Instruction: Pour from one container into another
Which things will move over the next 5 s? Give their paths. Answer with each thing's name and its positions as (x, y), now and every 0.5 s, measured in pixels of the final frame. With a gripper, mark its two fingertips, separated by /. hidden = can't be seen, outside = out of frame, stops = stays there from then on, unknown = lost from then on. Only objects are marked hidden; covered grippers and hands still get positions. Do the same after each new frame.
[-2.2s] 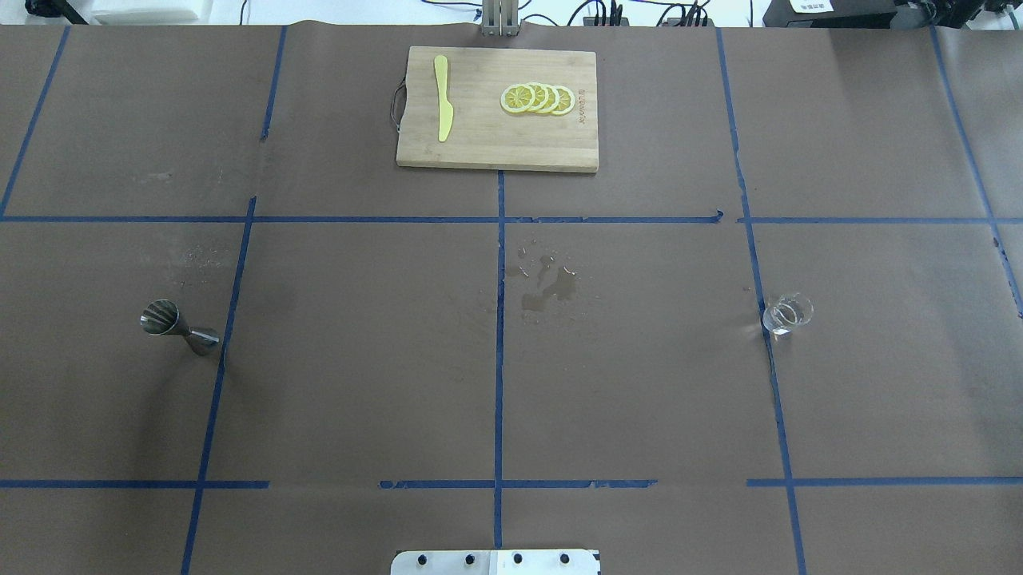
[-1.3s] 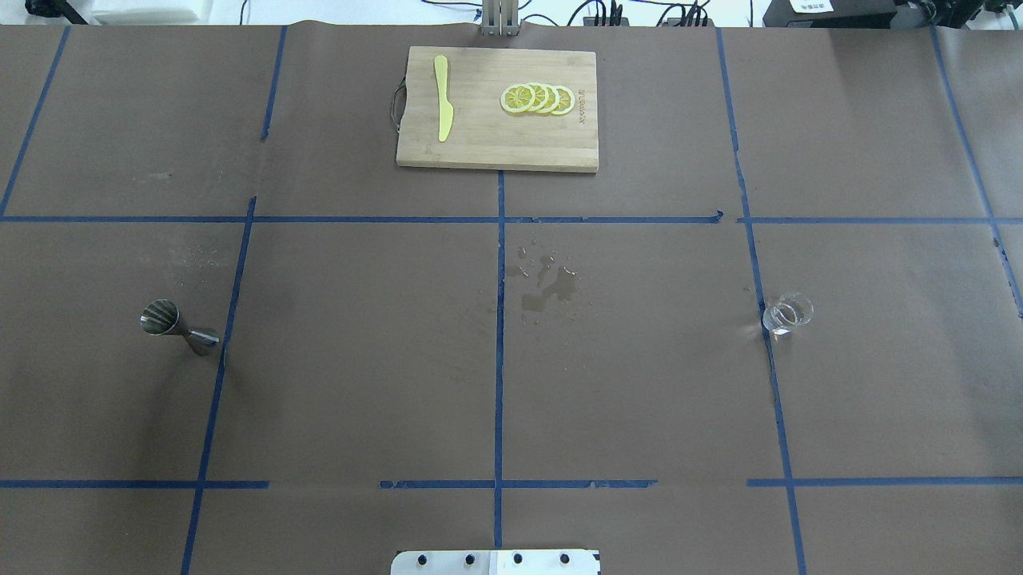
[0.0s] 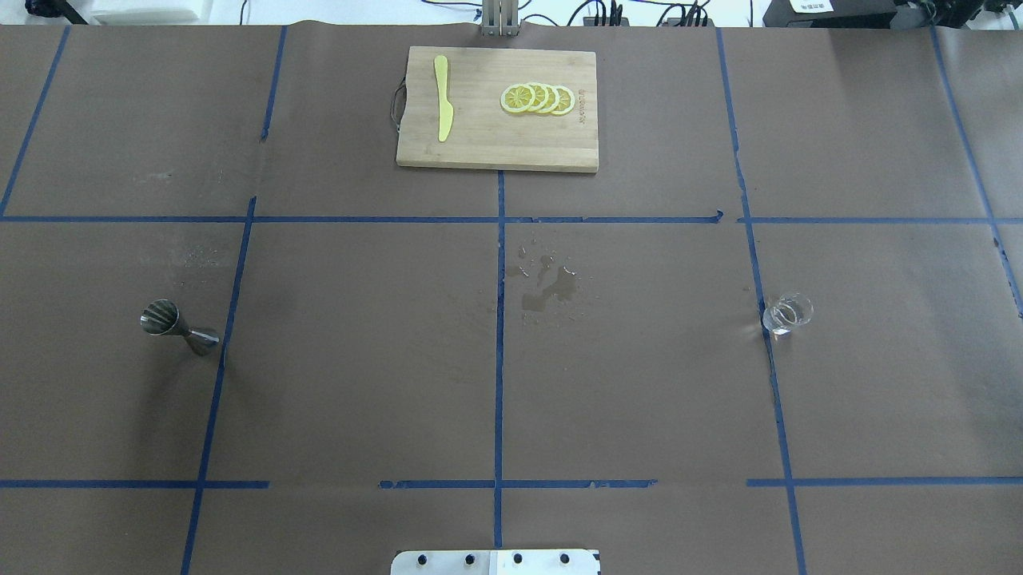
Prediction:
robot's left gripper: outside outside outside (38, 149)/(103, 158) (57, 208)/(129, 210) (90, 252)/(163, 256) (118, 279)/(187, 285) (125, 299)/(191, 304) (141, 308)/(204, 313) (145, 312)/(208, 318) (153, 317)/(208, 322)

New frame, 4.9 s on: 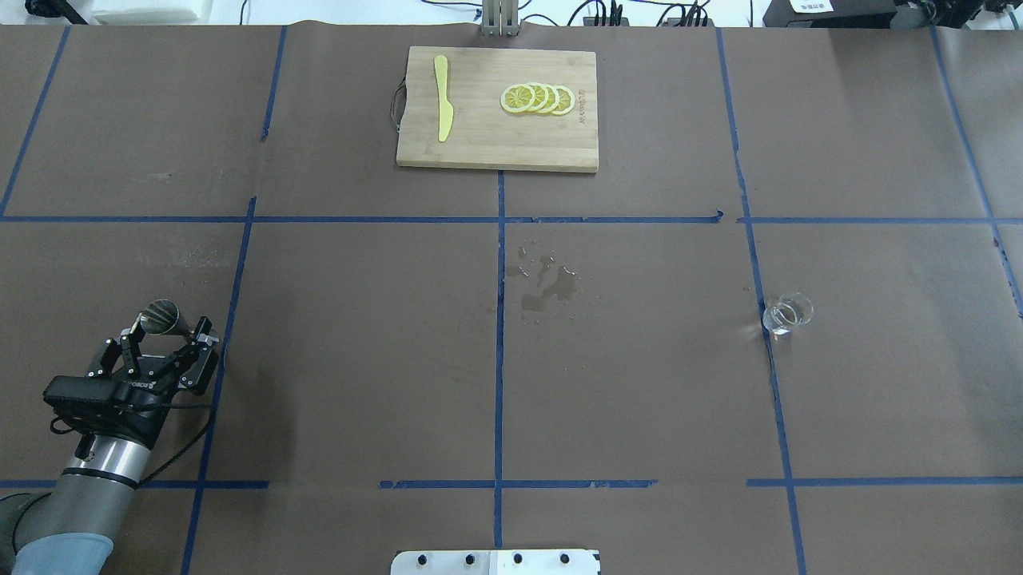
steel double-cone jigger: (179, 327) (179, 327) (179, 327) (179, 327) (179, 327) (179, 327) (179, 327) (179, 327) (178, 324) (175, 318) (207, 297)
robot's left gripper: (149, 315)/(207, 320) (166, 322)/(204, 326) (170, 325)/(205, 329) (170, 326)/(207, 330) (172, 326)/(210, 331) (175, 327)/(212, 332) (172, 324)/(208, 328) (171, 321)/(205, 325) (184, 320)/(197, 321) (183, 315)/(196, 317) (194, 309)/(208, 314)

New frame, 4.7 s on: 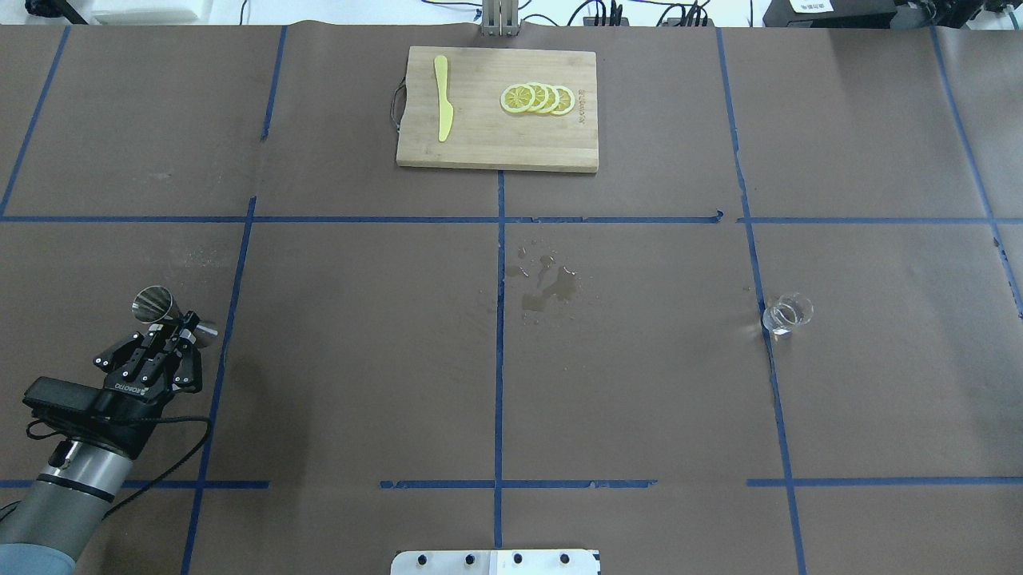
steel double-cone jigger: (173, 315) (238, 281) (303, 248) (366, 218) (418, 212) (470, 206) (508, 201) stops
robot's left gripper: (182, 311)/(196, 314) (213, 301)/(227, 307) (281, 254)/(291, 265) (389, 215)/(394, 229) (489, 220)/(493, 235) (512, 215)/(515, 230) (516, 206)/(519, 221) stops
robot's right gripper: outside outside outside outside outside outside (933, 204)/(997, 209) (817, 241)/(887, 255) (765, 267)/(834, 281) (759, 275)/(825, 283) (764, 289)/(827, 294)

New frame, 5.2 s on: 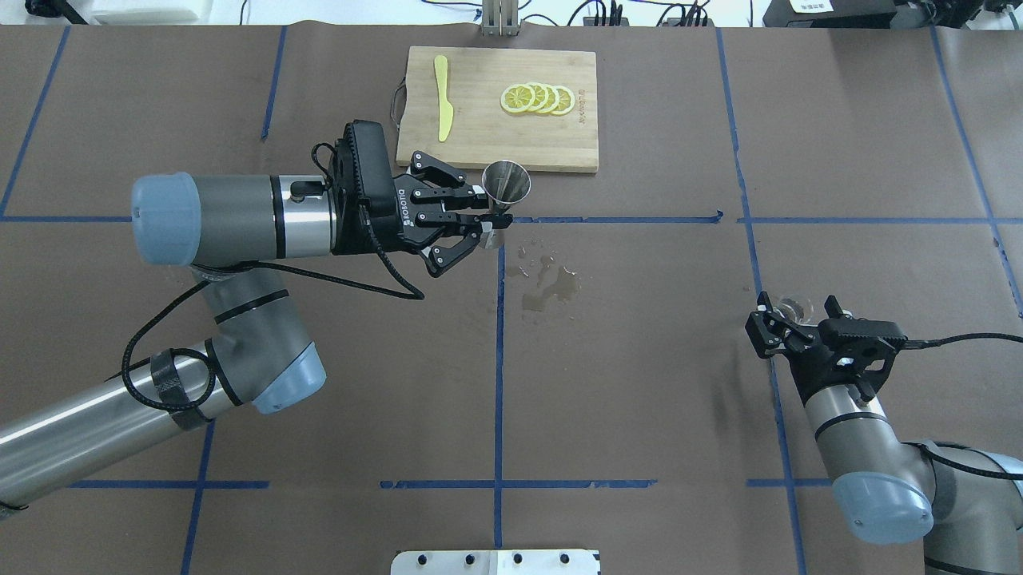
small clear glass cup: (788, 315) (788, 315) (788, 315) (788, 315) (783, 313) (781, 310) (777, 297) (758, 269) (733, 238) (708, 207) (667, 171)
robot's left gripper: (510, 203)/(514, 219) (509, 204)/(513, 219) (506, 206)/(510, 221) (504, 207)/(507, 222) (503, 207)/(507, 223) (503, 207)/(507, 222) (500, 207)/(504, 223) (500, 207)/(504, 222) (498, 207)/(502, 223) (497, 207)/(500, 223) (491, 211)/(494, 226)
robot's right gripper: (763, 294)/(825, 299) (766, 303)/(826, 306) (761, 310)/(821, 312) (754, 312)/(814, 311) (760, 306)/(800, 305) (760, 302)/(793, 302) (756, 290)/(789, 289) (751, 264)/(785, 262) (749, 247)/(785, 240) (688, 206)/(724, 193) (642, 157)/(682, 140)

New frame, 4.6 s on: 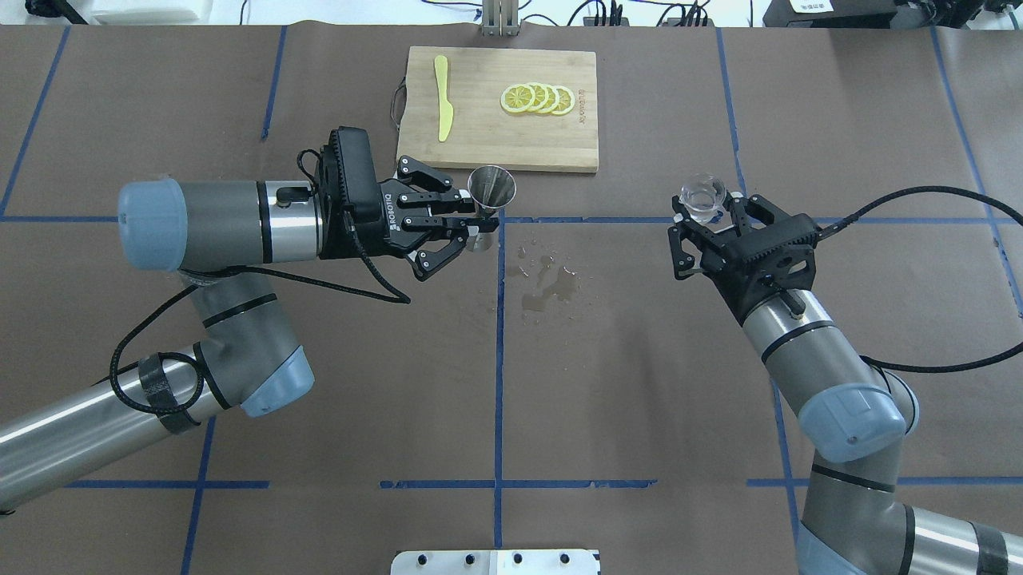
small clear glass cup: (703, 201) (659, 164) (614, 127) (595, 129) (582, 134) (573, 142) (562, 149) (553, 152) (543, 154) (535, 154) (530, 152)
robot's right gripper: (678, 196)/(714, 183) (635, 152)/(677, 134) (593, 128)/(636, 108) (580, 132)/(622, 109) (565, 141)/(606, 116) (557, 147)/(597, 120) (548, 158)/(586, 129) (541, 162)/(578, 132) (531, 166)/(568, 135) (518, 164)/(553, 133) (519, 157)/(552, 123)

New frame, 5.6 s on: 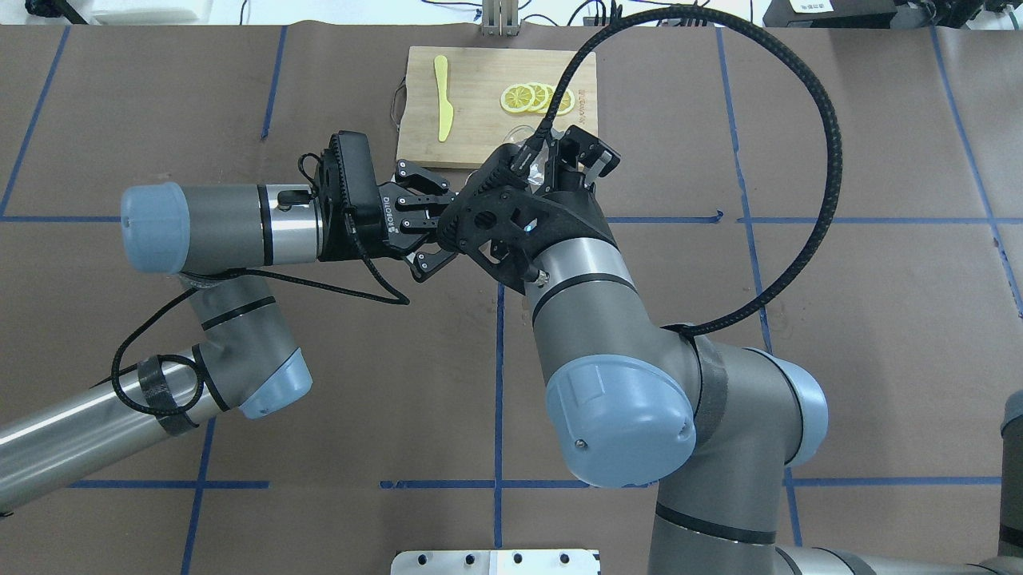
small clear glass cup: (527, 152) (525, 152) (523, 152) (522, 153) (520, 153) (518, 154) (516, 155) (515, 156) (509, 153) (500, 145) (492, 139)
robot's right gripper: (519, 162)/(550, 127) (520, 160)/(549, 124) (520, 160)/(546, 122) (522, 159)/(545, 119) (523, 155)/(544, 114) (525, 155)/(544, 114) (525, 157)/(542, 116) (525, 157)/(542, 116) (516, 155)/(535, 113) (491, 152)/(521, 112) (486, 143)/(528, 111)

